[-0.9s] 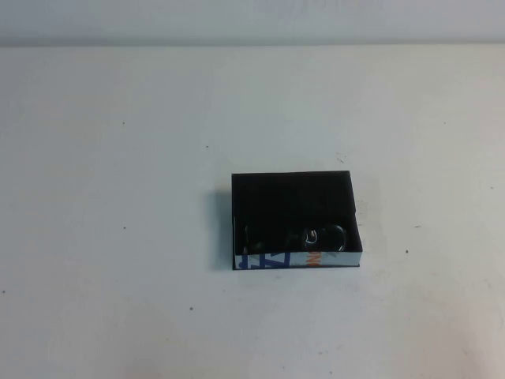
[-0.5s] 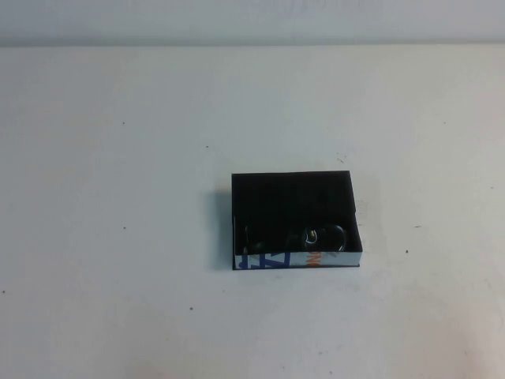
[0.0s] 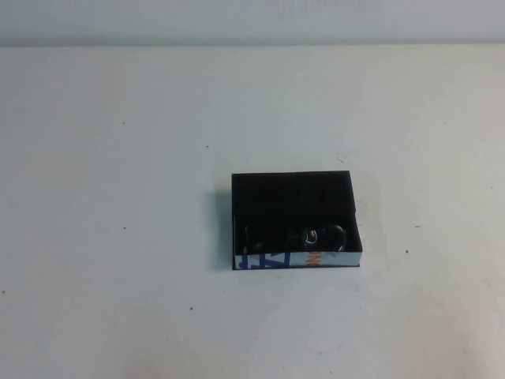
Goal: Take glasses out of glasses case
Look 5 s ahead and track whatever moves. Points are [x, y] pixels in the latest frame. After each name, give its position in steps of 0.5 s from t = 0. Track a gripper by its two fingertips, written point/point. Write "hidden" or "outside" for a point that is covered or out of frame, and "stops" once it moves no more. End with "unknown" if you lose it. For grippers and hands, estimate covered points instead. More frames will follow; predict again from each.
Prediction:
black glasses case with patterned edge: [296, 220] [296, 220] [296, 220] [296, 220] [296, 220] [297, 225] stops
black robot gripper: outside outside outside outside outside [394, 186]/[442, 209] [325, 226]/[353, 238] [303, 239]/[324, 249] [299, 242]/[317, 253] [300, 243]/[315, 255] [301, 245]/[313, 257]

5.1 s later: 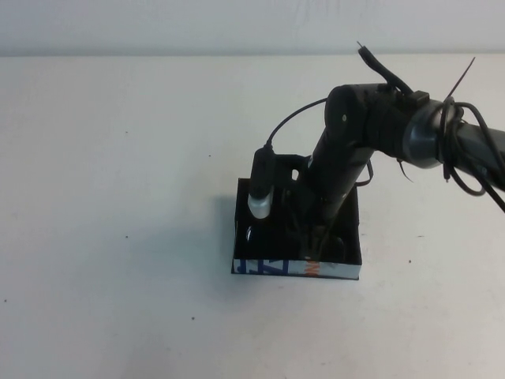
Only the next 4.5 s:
black-framed glasses: [296, 245] [329, 184] [447, 189] [443, 220] [439, 252] [438, 258] stops
black glasses case with patterned edge: [297, 228] [296, 221] [294, 216] stops
black robot gripper: [301, 244]/[311, 255] [322, 184]/[332, 194] [435, 168]/[443, 180] [438, 172]/[447, 195] [440, 176]/[452, 209] outside outside outside outside outside

